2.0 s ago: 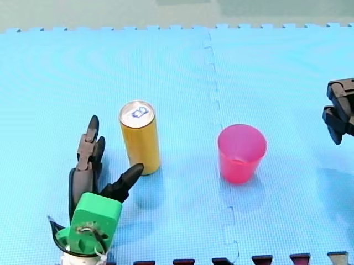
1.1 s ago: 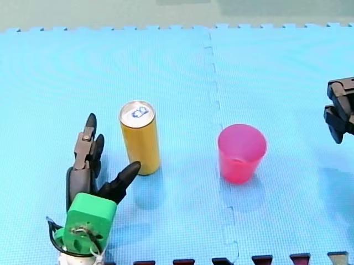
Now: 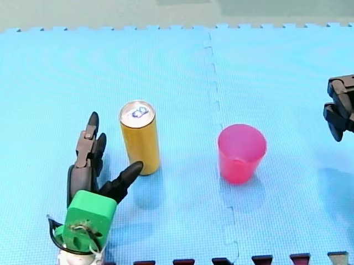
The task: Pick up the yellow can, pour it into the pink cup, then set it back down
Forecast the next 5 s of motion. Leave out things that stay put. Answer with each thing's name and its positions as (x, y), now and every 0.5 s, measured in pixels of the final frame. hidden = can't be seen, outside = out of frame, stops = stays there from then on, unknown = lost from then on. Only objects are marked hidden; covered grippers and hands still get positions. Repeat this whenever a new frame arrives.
robot's left hand: (121, 145) (123, 146) (127, 146) (132, 148) (135, 148) (138, 147) (140, 147) (141, 145) (143, 142) (144, 141) (144, 137)

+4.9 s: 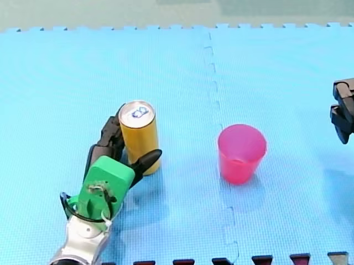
yellow can: (141, 138) (141, 138) (141, 138) (141, 137) (142, 137) (132, 132) (130, 131) (130, 130) (137, 126) (149, 125) (160, 124)
robot's left hand: (145, 138) (144, 135) (145, 135) (147, 134) (150, 129) (145, 123) (141, 124) (142, 124) (151, 114) (161, 111) (169, 114)
robot's right hand: (333, 123) (333, 125) (332, 124) (332, 124) (332, 124) (330, 127) (330, 129) (328, 129) (326, 130) (323, 130) (321, 130)

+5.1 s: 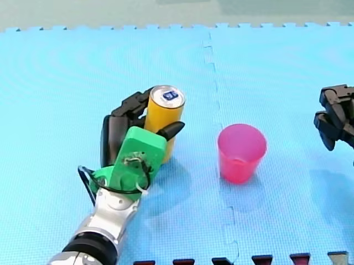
yellow can: (163, 124) (163, 119) (165, 116) (162, 85) (169, 88) (175, 97) (181, 104) (185, 108) (186, 108) (186, 102) (194, 92)
robot's left hand: (172, 116) (172, 115) (174, 112) (171, 78) (181, 81) (187, 91) (191, 102) (195, 109) (196, 110) (196, 104) (204, 93)
robot's right hand: (321, 130) (320, 130) (319, 130) (320, 129) (320, 129) (318, 130) (316, 130) (315, 130) (313, 130) stops

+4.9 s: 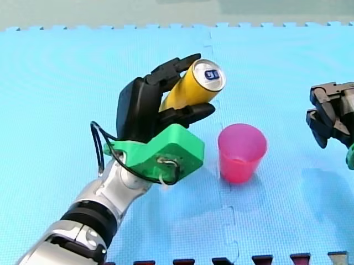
yellow can: (189, 93) (208, 89) (207, 97) (202, 102) (196, 103) (192, 101) (189, 101) (187, 100) (184, 99) stops
robot's left hand: (202, 93) (220, 91) (226, 99) (212, 106) (207, 107) (201, 107) (198, 107) (196, 105) (192, 104) (189, 102) (192, 103)

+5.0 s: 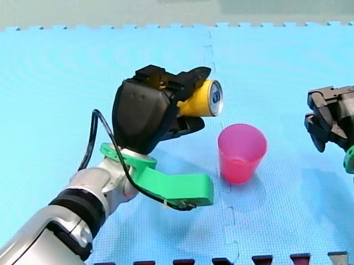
yellow can: (184, 98) (179, 100) (179, 105) (179, 112) (179, 120) (173, 128) (170, 135) (167, 140) (164, 140) (155, 137) (153, 135)
robot's left hand: (192, 103) (189, 99) (189, 102) (186, 106) (190, 111) (184, 118) (181, 125) (177, 131) (177, 133) (172, 129) (161, 124)
robot's right hand: (310, 133) (311, 133) (312, 132) (314, 132) (314, 132) (316, 132) (317, 132) (318, 132) (319, 132) (322, 131) (324, 130)

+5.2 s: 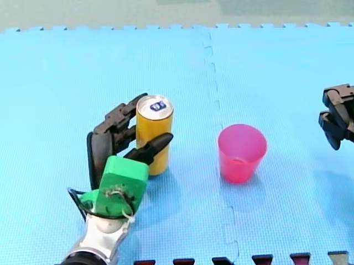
yellow can: (154, 135) (157, 137) (161, 138) (163, 141) (164, 146) (165, 146) (162, 145) (158, 147) stops
robot's left hand: (163, 126) (168, 129) (171, 129) (173, 131) (176, 139) (177, 143) (170, 140) (157, 139) (153, 139) (150, 138) (144, 147)

